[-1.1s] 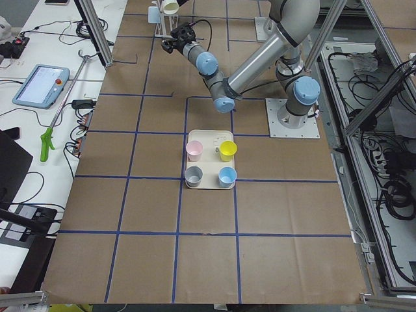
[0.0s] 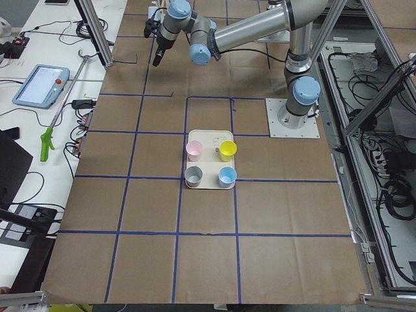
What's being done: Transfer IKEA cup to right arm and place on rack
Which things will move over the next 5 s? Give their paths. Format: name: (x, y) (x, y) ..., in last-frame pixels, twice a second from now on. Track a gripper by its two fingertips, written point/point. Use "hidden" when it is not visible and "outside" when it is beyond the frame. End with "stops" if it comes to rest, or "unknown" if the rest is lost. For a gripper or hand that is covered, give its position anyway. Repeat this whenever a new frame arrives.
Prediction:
robot's left gripper: (155, 66)/(160, 53) (178, 61)/(181, 48) (192, 57)/(194, 44) stops

